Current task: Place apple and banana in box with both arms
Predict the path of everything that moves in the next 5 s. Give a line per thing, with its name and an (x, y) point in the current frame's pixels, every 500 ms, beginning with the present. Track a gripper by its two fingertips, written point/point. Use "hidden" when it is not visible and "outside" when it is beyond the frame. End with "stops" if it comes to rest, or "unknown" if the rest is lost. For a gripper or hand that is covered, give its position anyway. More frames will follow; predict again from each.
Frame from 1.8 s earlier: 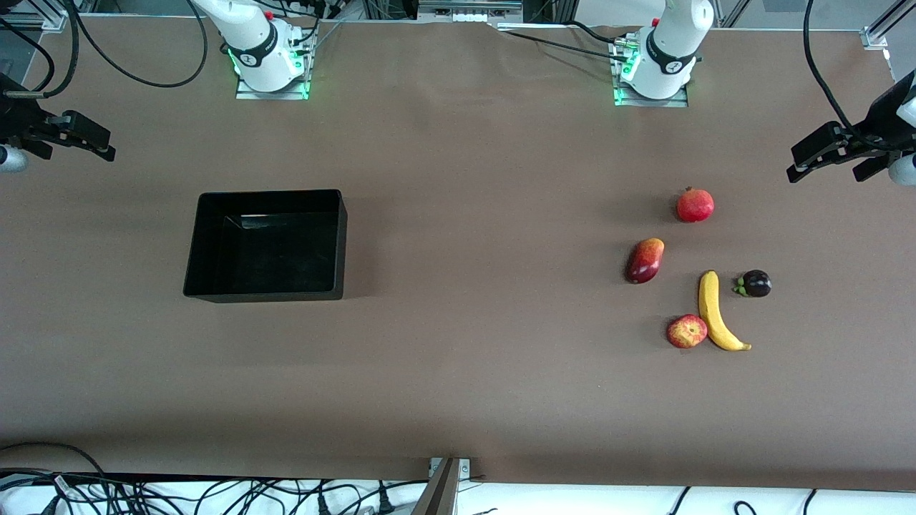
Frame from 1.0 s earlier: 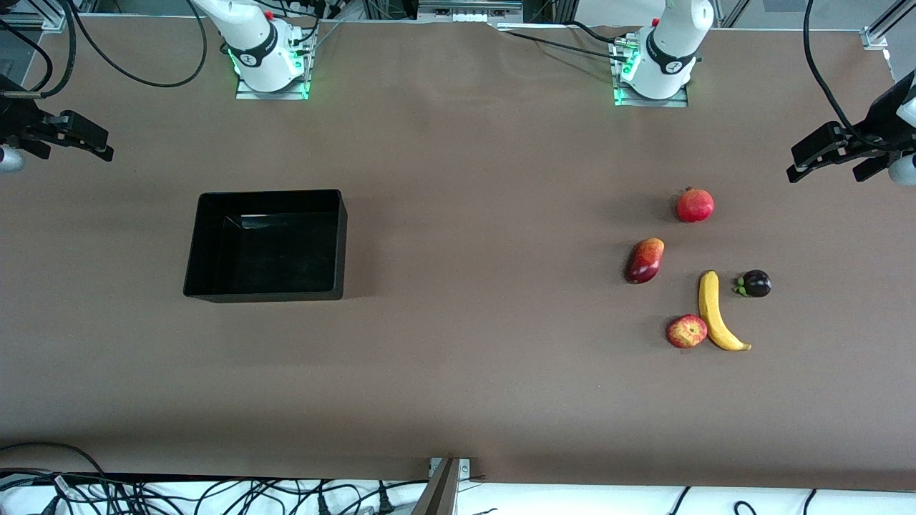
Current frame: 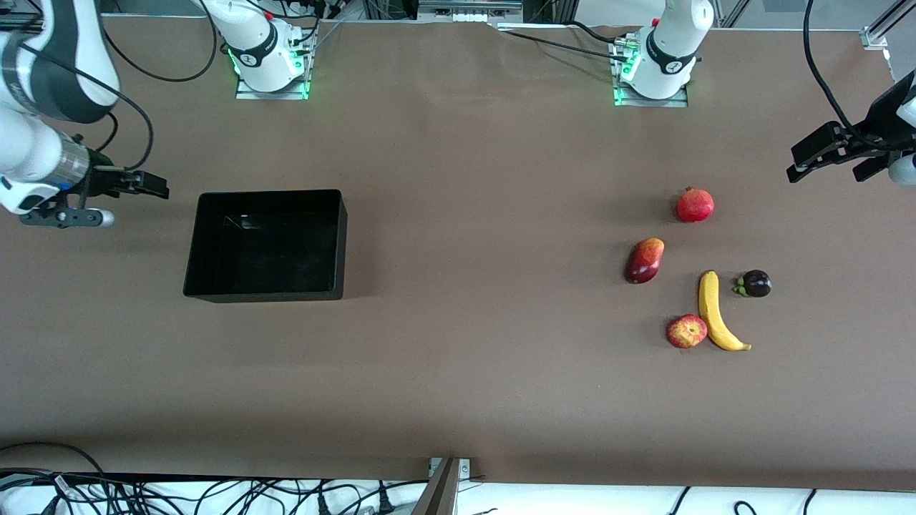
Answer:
black box: (266, 246) (266, 246) (266, 246) (267, 249) (268, 253) (302, 269) (412, 266) (503, 254) (536, 253) (545, 253) (548, 251)
robot's right gripper: (119, 193)/(164, 194) (161, 220)/(201, 221) (179, 237)/(215, 240) (195, 242)/(210, 243) (209, 245)/(210, 245) (234, 263)/(235, 262) (340, 259)/(342, 259) (440, 235)/(442, 235) (467, 242)/(469, 242) (478, 240)/(479, 240) (477, 242)/(486, 242)

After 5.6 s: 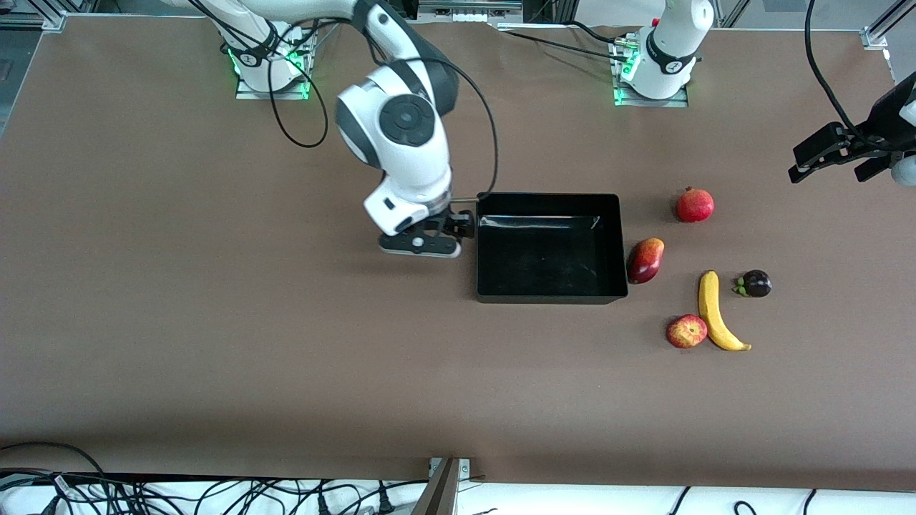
red-yellow apple: (687, 332) (687, 332) (687, 332) (687, 332) (687, 332) (687, 332) (687, 332) (687, 332) (687, 332) (687, 332) (675, 316)
robot's left gripper: (792, 178)/(853, 177) (793, 178)/(854, 177) (784, 198)/(841, 197) (749, 273)/(799, 271) (735, 305)/(781, 301) (714, 334)/(756, 330) (690, 343)/(728, 336) (671, 338)/(706, 331) (672, 338)/(706, 331) (667, 341)/(700, 333) (669, 342)/(695, 334)
robot's right gripper: (410, 237)/(455, 241) (267, 231)/(320, 235) (121, 194)/(178, 193) (66, 182)/(123, 184) (61, 160)/(116, 162) (42, 167)/(98, 170) stops

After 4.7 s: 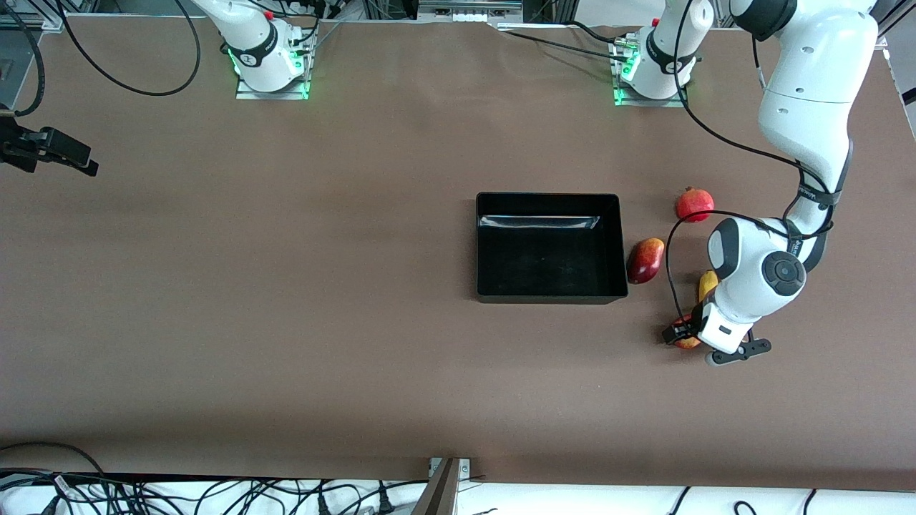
red-yellow apple: (687, 332) (669, 308) (650, 285) (640, 272) hidden hidden hidden hidden hidden (527, 229) (527, 229)
robot's left gripper: (669, 341)/(696, 334) (669, 341)/(695, 334) (658, 305)/(689, 296) (586, 263)/(617, 256) (549, 256)/(578, 248) (525, 241)/(552, 234) (515, 240)/(542, 233) (512, 242)/(538, 235) (512, 242)/(537, 235) (507, 245)/(541, 235) (515, 242)/(551, 229)

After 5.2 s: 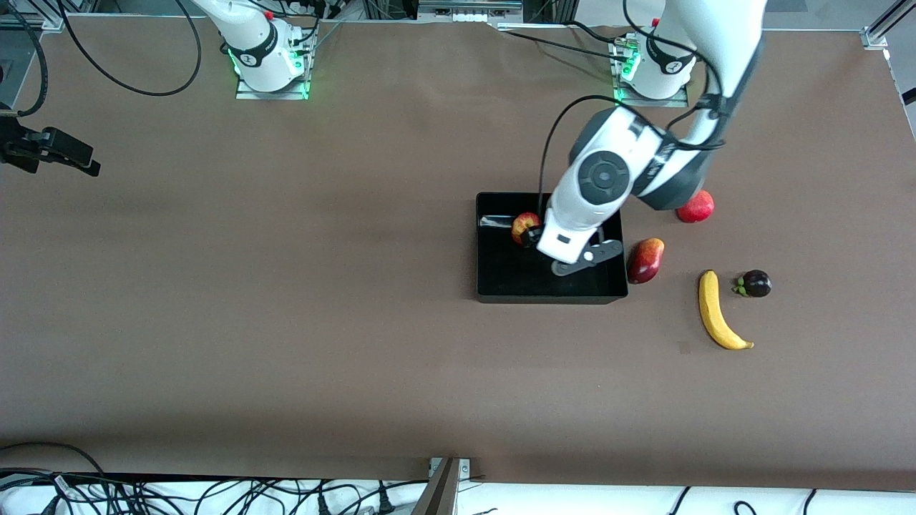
yellow banana: (719, 315) (719, 315) (719, 315) (719, 315) (719, 315) (719, 316) (717, 309) (692, 290) (643, 270) (600, 251) (578, 243)
robot's left gripper: (534, 242)/(572, 227) (629, 275)/(670, 261) (680, 288)/(721, 280) (704, 314)/(742, 309) (693, 320)/(727, 315) (703, 322)/(717, 320) (708, 315)/(722, 314) (674, 299)/(689, 295) (632, 279)/(646, 273) (586, 262)/(599, 256) (566, 255)/(579, 249)

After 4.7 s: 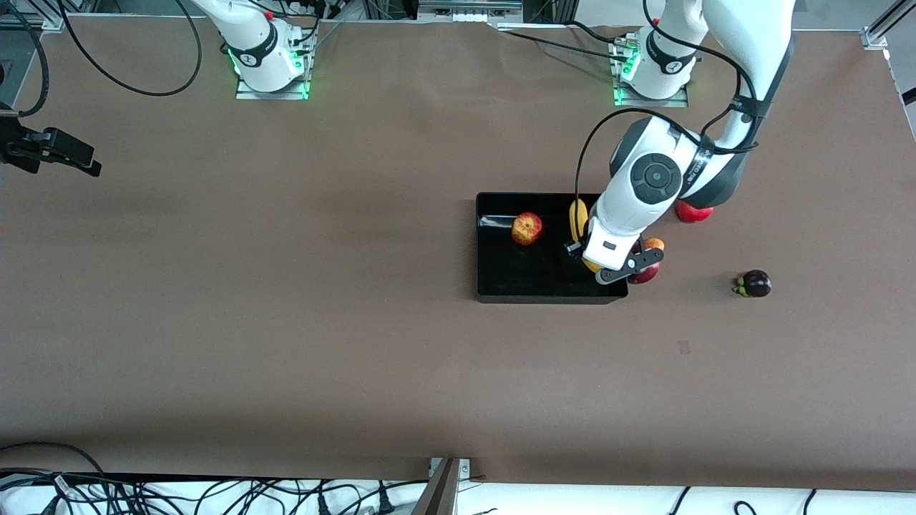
yellow banana: (588, 243) (570, 243) (564, 240) (564, 241) (566, 244) stops
robot's left gripper: (576, 255)/(589, 250) (559, 254)/(571, 248) (551, 253)/(563, 247) (550, 254)/(562, 249) (551, 258)/(563, 252) (547, 263)/(571, 251) (546, 265)/(578, 249) (566, 247)/(603, 229) (640, 235)/(685, 219) (736, 206)/(788, 193) (784, 189)/(841, 179)

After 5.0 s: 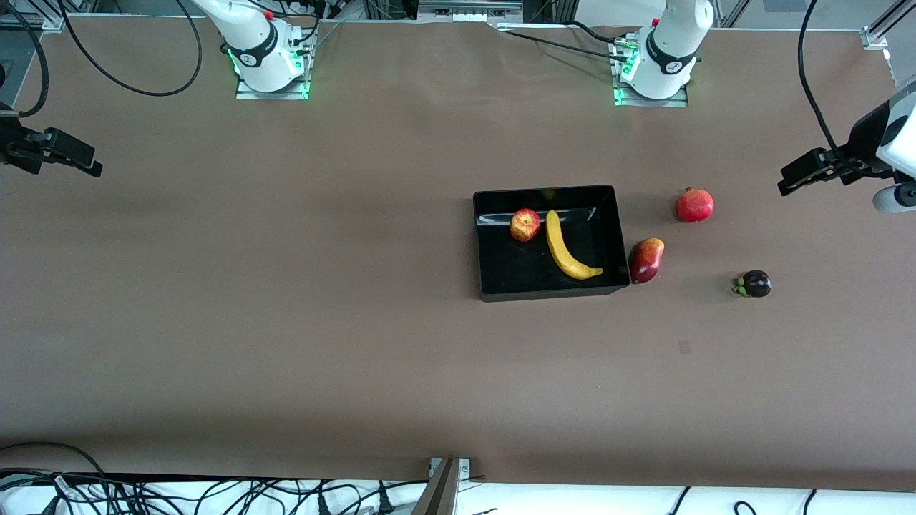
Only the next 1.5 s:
robot's left gripper: (782, 190)/(839, 180) (795, 179)/(853, 170) (812, 173)/(872, 170) (810, 171)/(871, 170)

